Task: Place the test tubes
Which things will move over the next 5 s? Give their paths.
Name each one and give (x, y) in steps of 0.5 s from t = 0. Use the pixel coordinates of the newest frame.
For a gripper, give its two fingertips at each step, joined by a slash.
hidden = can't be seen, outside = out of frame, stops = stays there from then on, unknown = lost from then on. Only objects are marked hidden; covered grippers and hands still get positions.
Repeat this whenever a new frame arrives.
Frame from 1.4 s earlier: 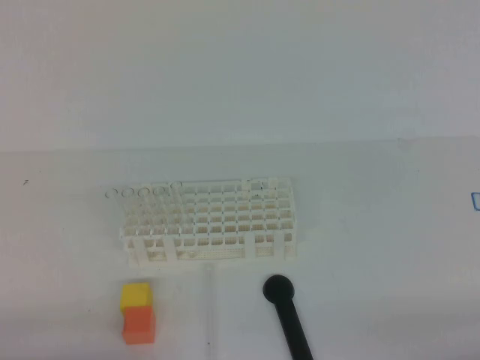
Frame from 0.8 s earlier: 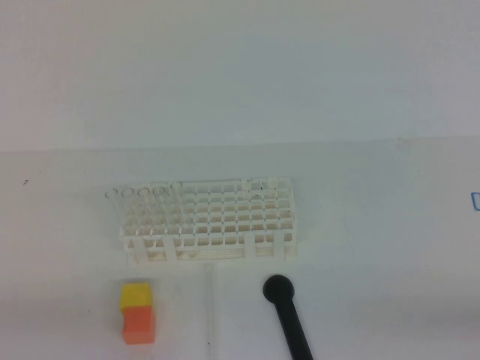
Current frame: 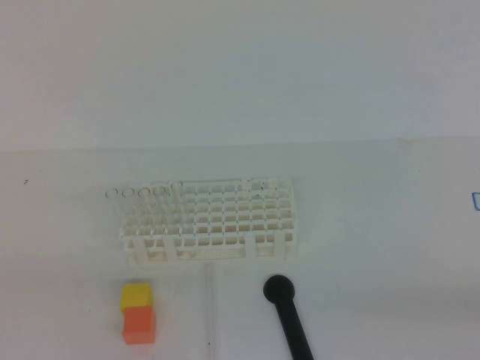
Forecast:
clear glass test tube: (211, 315) (211, 315) (211, 315) (211, 315) (211, 315) (211, 315) (211, 315) (211, 315) (210, 282) (200, 220) (177, 130)
left gripper: outside outside (59, 324)/(72, 324) (99, 341)/(115, 341) (139, 357)/(157, 358) (193, 358)/(221, 358) (198, 358)/(227, 358) (204, 357)/(219, 357) (203, 330)/(215, 330) (193, 279)/(208, 283) (174, 203)/(195, 218)

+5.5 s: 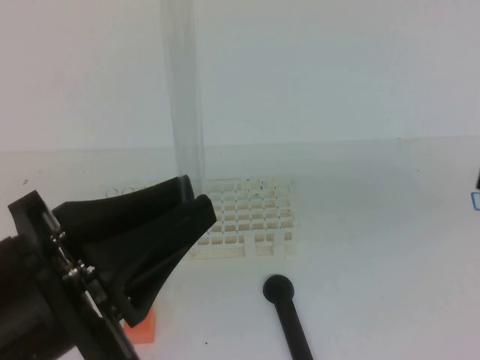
clear glass test tube: (186, 97) (115, 155) (134, 193) (136, 194) (139, 196) (141, 198) (142, 200) (161, 173) (199, 140) (236, 106) (253, 101)
left gripper: (185, 178)/(208, 200) (140, 220)/(165, 239) (152, 245)/(177, 269) (153, 246)/(178, 270) (154, 248)/(179, 272) (155, 249)/(181, 274) (156, 251)/(181, 275) (130, 245)/(153, 273) outside outside outside
right gripper: (477, 184)/(478, 173) (329, 211)/(332, 189) (185, 178)/(199, 140) (138, 165)/(156, 120) (105, 159)/(124, 115) (82, 149)/(95, 117) (83, 151)/(94, 124) (102, 117)/(115, 91) (145, 85)/(160, 61) (187, 52)/(204, 31) (209, 47)/(227, 28)

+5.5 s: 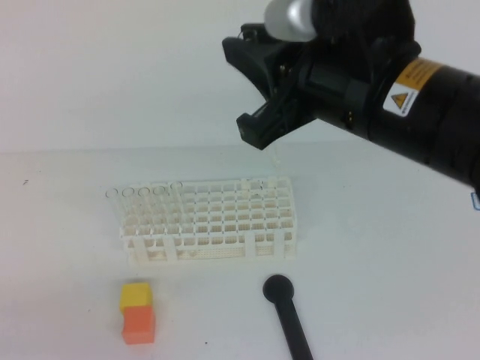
clear glass test tube: (264, 104) (219, 160) (197, 183) (197, 190) (197, 197) (197, 204) (198, 207) (198, 211) stops
right gripper: (225, 48)/(244, 32) (190, 111)/(207, 99) (173, 138)/(189, 129) (175, 148)/(190, 139) (177, 157)/(192, 149) (179, 166)/(193, 159) (180, 171)/(194, 164) (181, 176)/(195, 169) (182, 176)/(201, 167) (178, 118)/(196, 109) (191, 32)/(203, 28)

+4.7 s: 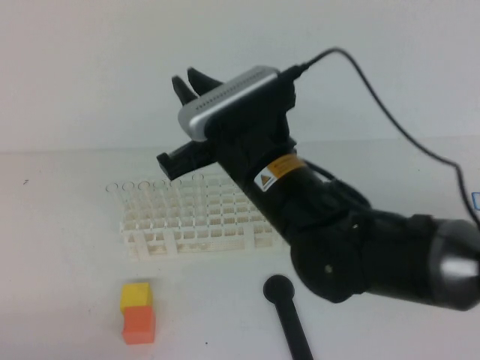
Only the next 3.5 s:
right gripper: (175, 79)/(191, 71) (201, 0)/(211, 0) (337, 45)/(344, 31) outside outside outside outside outside

